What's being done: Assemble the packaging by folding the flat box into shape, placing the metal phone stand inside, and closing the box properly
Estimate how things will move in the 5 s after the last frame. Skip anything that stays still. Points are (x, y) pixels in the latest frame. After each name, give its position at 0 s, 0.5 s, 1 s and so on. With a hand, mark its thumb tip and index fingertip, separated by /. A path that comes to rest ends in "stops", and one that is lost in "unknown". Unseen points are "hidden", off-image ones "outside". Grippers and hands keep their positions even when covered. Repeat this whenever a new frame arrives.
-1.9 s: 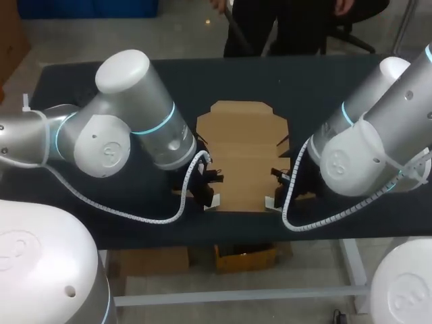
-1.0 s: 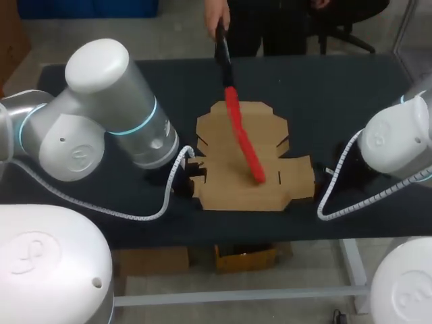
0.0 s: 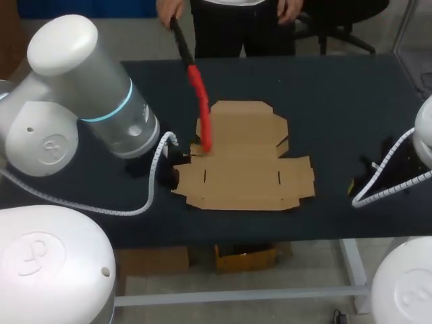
flat brown cardboard box: (243, 161) (243, 161) (226, 148) (198, 126) (187, 117) stops
red and black stick: (196, 82) hidden hidden (262, 16) (261, 14) (256, 10) (247, 12) (262, 23) (277, 19) hidden hidden
hand on the left: (178, 18)/(167, 28) (224, 51)/(213, 63) (217, 61)/(203, 72) (174, 54)/(155, 64) (191, 34)/(178, 43) (237, 10)/(234, 20) outside (282, 14)/(269, 26) (293, 18)/(281, 26) outside outside
robot's left gripper: (172, 182) (166, 183) (161, 184) (159, 180) (158, 180) (159, 180) (158, 186) (160, 184) (160, 180) (154, 176) (150, 168)
robot's right gripper: (355, 192) (366, 194) (375, 193) (379, 192) (381, 181) (379, 171) (377, 166) (377, 164) (375, 159) (372, 148) (368, 141)

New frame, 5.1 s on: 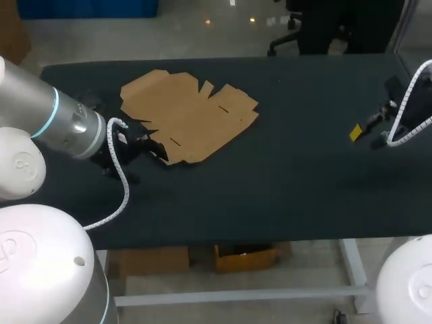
flat brown cardboard box: (187, 117) (187, 117) (187, 117) (187, 117) (187, 117) (187, 117) (188, 118) (190, 119) (191, 119) (205, 126) (222, 136)
red and black stick: hidden (398, 8) (343, 27) (335, 27) (334, 26) (337, 26) hidden hidden (302, 4) (340, 27) (337, 27)
robot's left gripper: (149, 168) (151, 162) (152, 163) (151, 160) (147, 153) (145, 153) (145, 151) (149, 148) (152, 148) (158, 152) (168, 154)
robot's right gripper: (367, 140) (363, 138) (360, 136) (361, 125) (362, 124) stops

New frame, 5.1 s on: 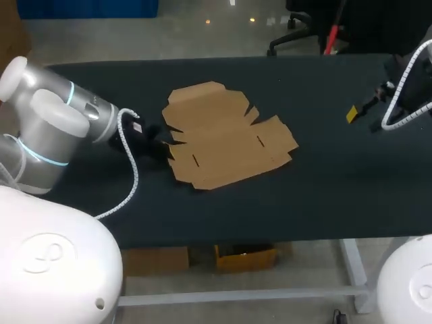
flat brown cardboard box: (225, 138) (232, 148) (238, 157) (241, 159) stops
robot's left gripper: (169, 156) (174, 164) (176, 167) (178, 168) (178, 164) (167, 154) (163, 151) (161, 152) (164, 156) (169, 160) (175, 164)
robot's right gripper: (365, 123) (364, 124) (364, 125) (366, 126) (366, 127) (365, 126) (364, 129) (362, 130) (362, 130) stops

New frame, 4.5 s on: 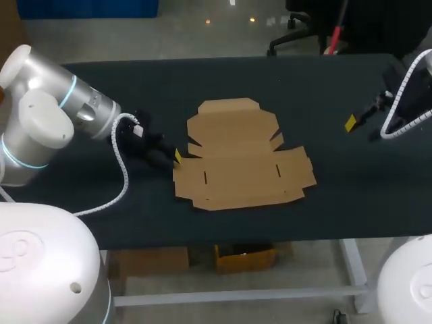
robot's left gripper: (169, 160) (175, 164) (177, 165) (177, 165) (176, 164) (177, 164) (177, 162) (176, 163) (169, 151) (156, 140) (155, 134)
robot's right gripper: (364, 132) (364, 133) (365, 134) (363, 133) (363, 133) (363, 133) (363, 133) (362, 133) (361, 131) (356, 126) (347, 116)

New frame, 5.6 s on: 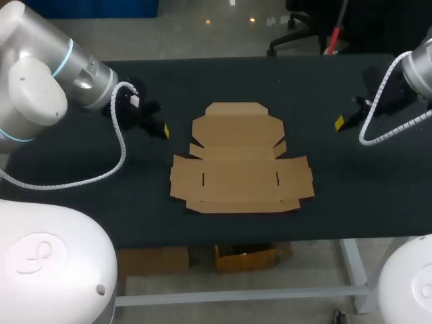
robot's left gripper: (163, 133) (163, 129) (162, 129) (162, 130) (166, 132) (171, 137) (174, 137) (176, 140) (180, 141) (181, 142) (182, 145)
robot's right gripper: (342, 126) (342, 126) (340, 128) (341, 127) (329, 136) (321, 142) (318, 148) (313, 150) (308, 149) (304, 150) (302, 150)

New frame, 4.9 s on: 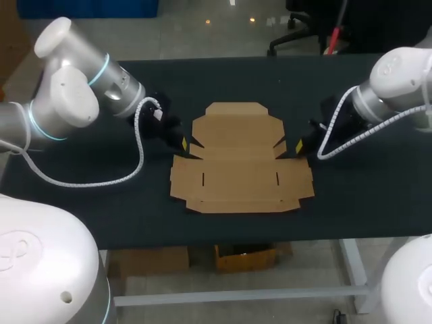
robot's left gripper: (182, 145) (184, 146) (184, 148) (182, 148) (185, 148) (186, 149) (188, 149) (187, 148) (192, 149) (196, 148) (200, 149)
robot's right gripper: (303, 150) (299, 147) (294, 146) (292, 145) (290, 147) (288, 149) (286, 148) stops

